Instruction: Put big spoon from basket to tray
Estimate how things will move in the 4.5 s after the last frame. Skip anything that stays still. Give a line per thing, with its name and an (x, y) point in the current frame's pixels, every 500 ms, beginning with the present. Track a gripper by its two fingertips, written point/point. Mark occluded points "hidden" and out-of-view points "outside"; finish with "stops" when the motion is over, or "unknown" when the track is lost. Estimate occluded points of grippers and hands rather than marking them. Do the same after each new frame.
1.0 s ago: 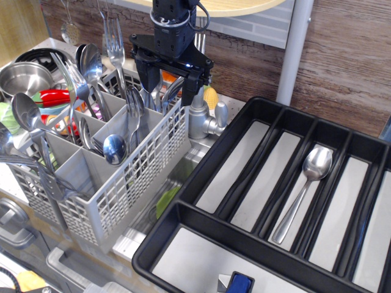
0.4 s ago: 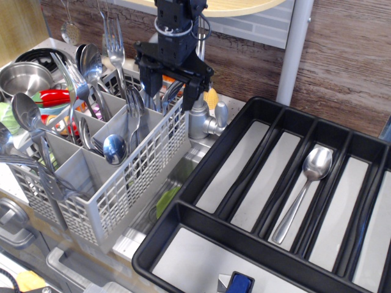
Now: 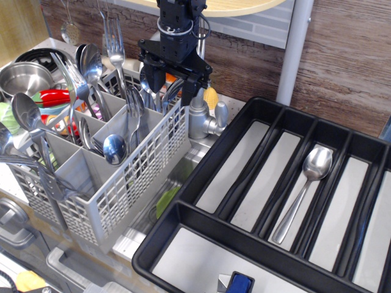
big silver spoon: (159, 127) (156, 131) (149, 124) (170, 82) (236, 60) (270, 108) (283, 146) (284, 174) (296, 190) (299, 194)
black robot gripper: (155, 92)/(186, 106) (156, 93)/(171, 100) (153, 81)/(159, 84) (177, 34)/(183, 37) (247, 1)/(253, 4) (268, 55)/(274, 57) (274, 100)/(280, 102) (282, 132)/(289, 134) (296, 155)/(302, 158) (280, 147)/(314, 167)

